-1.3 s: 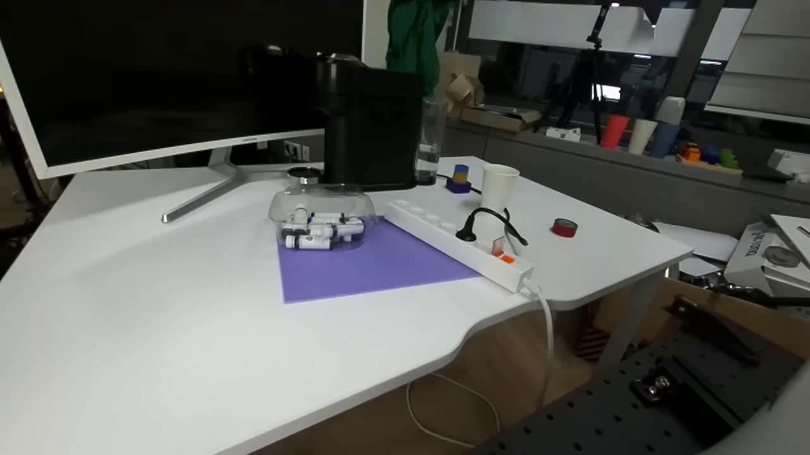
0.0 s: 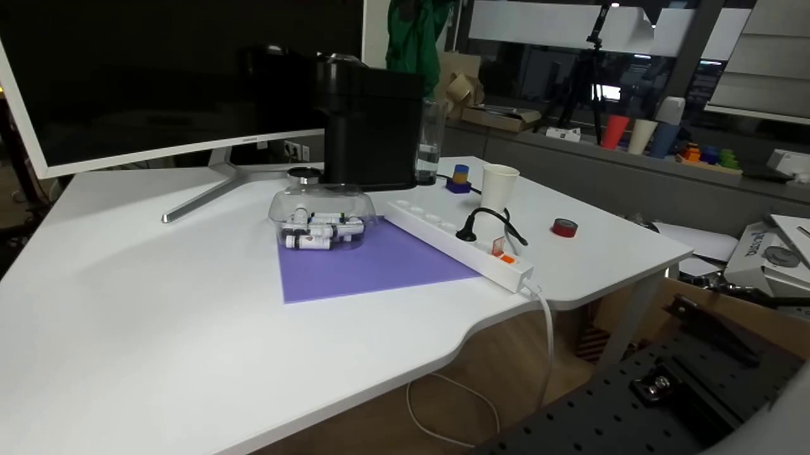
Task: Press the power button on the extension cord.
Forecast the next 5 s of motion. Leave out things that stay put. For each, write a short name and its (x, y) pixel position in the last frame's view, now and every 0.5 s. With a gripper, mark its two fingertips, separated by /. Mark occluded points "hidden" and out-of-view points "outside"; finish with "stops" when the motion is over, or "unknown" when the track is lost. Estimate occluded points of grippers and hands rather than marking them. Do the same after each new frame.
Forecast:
gripper: (405, 19)/(340, 4) (476, 120)/(431, 133) (485, 134)/(442, 147) (500, 167)/(470, 179) (516, 221)/(506, 223) (516, 234)/(515, 234) (526, 239)/(526, 239) (525, 239)/(525, 239) (521, 247)/(521, 247) (517, 253)/(517, 253) (514, 259)/(514, 259)

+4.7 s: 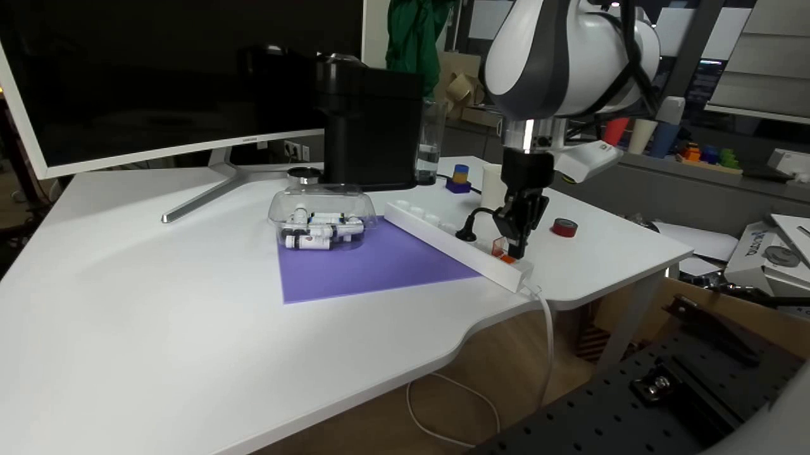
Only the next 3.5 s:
gripper: (516, 256)/(516, 256) (511, 258)/(511, 258) (508, 257)/(508, 257) (508, 258)/(508, 258) (509, 259)/(509, 259) (510, 259)/(510, 259) (520, 226)/(516, 228) (546, 180)/(523, 185)

